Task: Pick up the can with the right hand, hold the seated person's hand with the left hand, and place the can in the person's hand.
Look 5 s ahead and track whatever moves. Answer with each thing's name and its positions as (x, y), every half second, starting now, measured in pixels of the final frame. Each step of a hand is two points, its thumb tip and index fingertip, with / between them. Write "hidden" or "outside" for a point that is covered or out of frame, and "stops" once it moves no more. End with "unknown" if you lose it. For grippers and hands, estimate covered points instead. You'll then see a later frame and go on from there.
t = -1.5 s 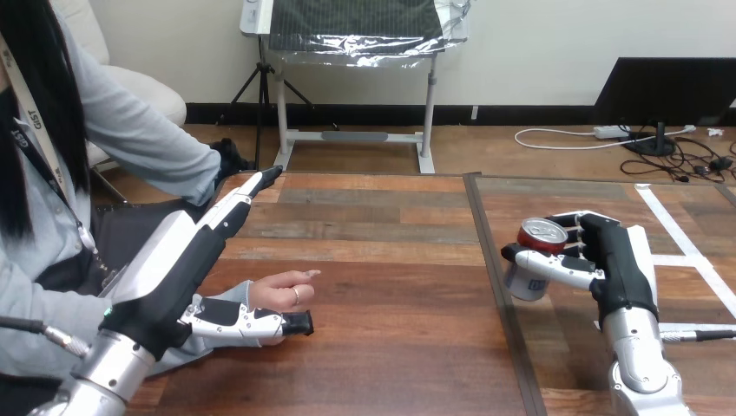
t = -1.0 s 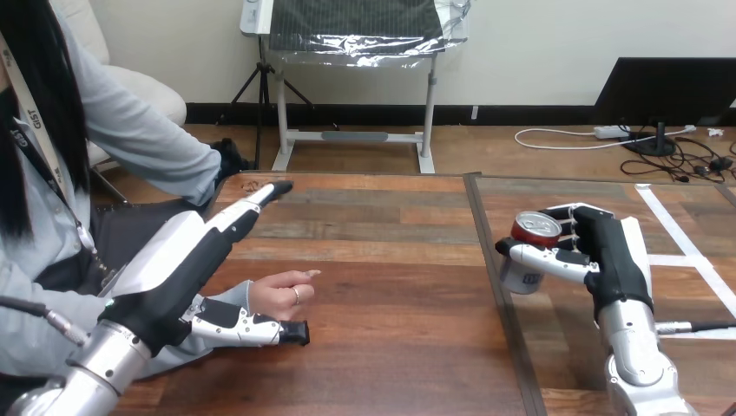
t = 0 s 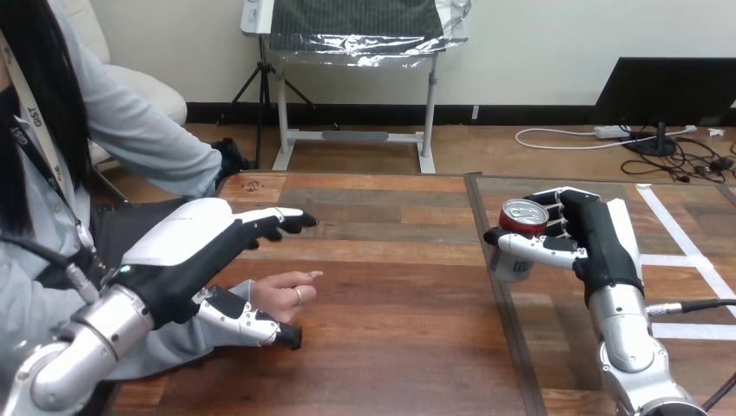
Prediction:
red and white drink can: (517, 239) (517, 239) (517, 239) (516, 232) (515, 221) (515, 217) (515, 215) (515, 216) (514, 216) (512, 223) (506, 239)
left robot hand: (299, 339)/(315, 221) (281, 352)/(303, 240) (262, 364)/(291, 260) (246, 372)/(271, 271) (235, 380)/(254, 282) (232, 377)/(250, 282) (231, 374)/(246, 285) (231, 370)/(243, 290) (230, 367)/(239, 294) (233, 366)/(239, 299) (236, 367)/(240, 302)
right robot hand: (485, 236)/(523, 200) (485, 235)/(523, 200) (485, 234)/(523, 200) (484, 229)/(522, 192) (483, 216)/(521, 179) (483, 212)/(520, 175) (483, 211)/(520, 174) (482, 211)/(519, 174) (482, 211)/(519, 175) (481, 220)/(517, 182) (475, 237)/(512, 198)
person's hand: (322, 274)/(315, 293) (325, 277)/(318, 296) (329, 280)/(321, 299) (332, 284)/(322, 302) (335, 288)/(324, 306) (335, 288)/(325, 306) (337, 290)/(326, 307) (339, 293)/(327, 310) (341, 296)/(328, 313) (341, 304)/(329, 321) (339, 318)/(328, 338)

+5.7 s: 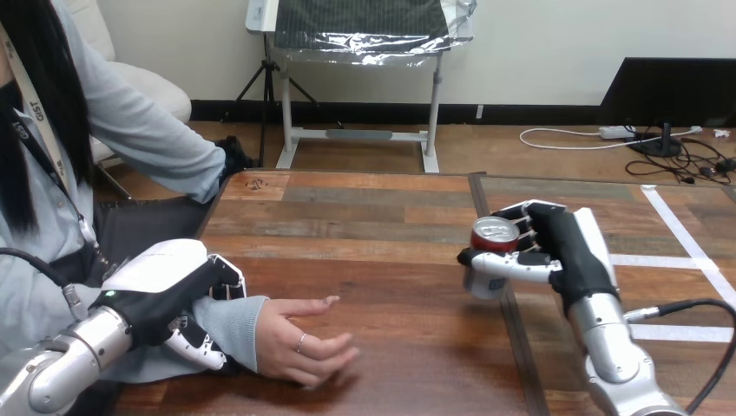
red and white drink can: (490, 257) (473, 266) (456, 272) (435, 277) (416, 279) (400, 276) (381, 272) (373, 269) (371, 267) (370, 263) (368, 259)
left robot hand: (237, 368)/(241, 302) (245, 366)/(251, 298) (262, 355)/(268, 288) (283, 346)/(286, 279) (294, 340)/(298, 272) (300, 337)/(304, 269) (306, 333)/(308, 264) stops
right robot hand: (459, 257)/(491, 216) (442, 266)/(473, 224) (425, 273)/(453, 230) (405, 278)/(431, 236) (388, 280)/(412, 234) (368, 280)/(394, 231) (353, 279)/(374, 226) (345, 278)/(363, 224) (342, 277)/(360, 222) (338, 274)/(356, 219) (335, 271)/(352, 216)
person's hand: (338, 299)/(352, 337) (342, 280)/(372, 346) (354, 262)/(393, 335) (371, 251)/(419, 325) (379, 238)/(430, 321) (380, 233)/(435, 316) (380, 226)/(440, 310) (371, 231)/(430, 306) (363, 236)/(423, 309) (352, 233)/(413, 302) (344, 230)/(403, 293)

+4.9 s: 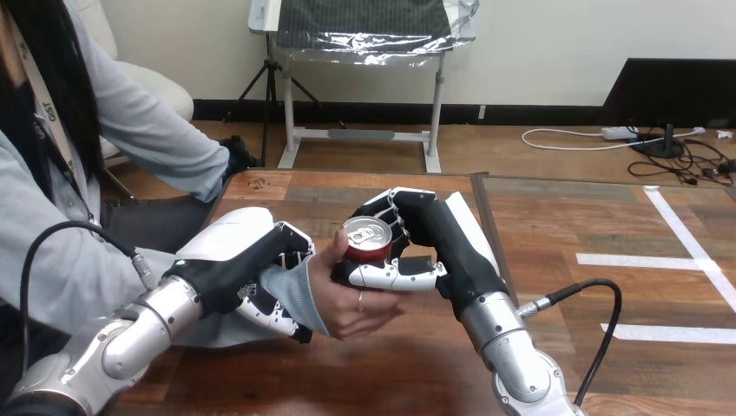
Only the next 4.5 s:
left robot hand: (309, 337)/(311, 267) (311, 337)/(312, 267) (314, 335)/(313, 262) (317, 334)/(314, 258) (320, 333)/(315, 256) (321, 334)/(315, 257) (323, 334)/(317, 256) (333, 328)/(329, 242) (351, 321)/(356, 210) (365, 325)/(362, 194)
right robot hand: (335, 271)/(352, 216) (335, 271)/(352, 216) (332, 268)/(350, 213) (330, 265)/(348, 209) (330, 263)/(348, 207) (331, 262)/(348, 200) (332, 262)/(349, 190) (335, 265)/(360, 172) (343, 260)/(385, 157) (353, 253)/(393, 161)
person's hand: (344, 230)/(405, 294) (344, 231)/(398, 288) (340, 227)/(396, 285) (336, 222)/(395, 282) (336, 220)/(395, 268) (339, 217)/(396, 254) (341, 214)/(396, 251) (352, 212)/(398, 248) (358, 222)/(398, 259) (351, 233)/(389, 276)

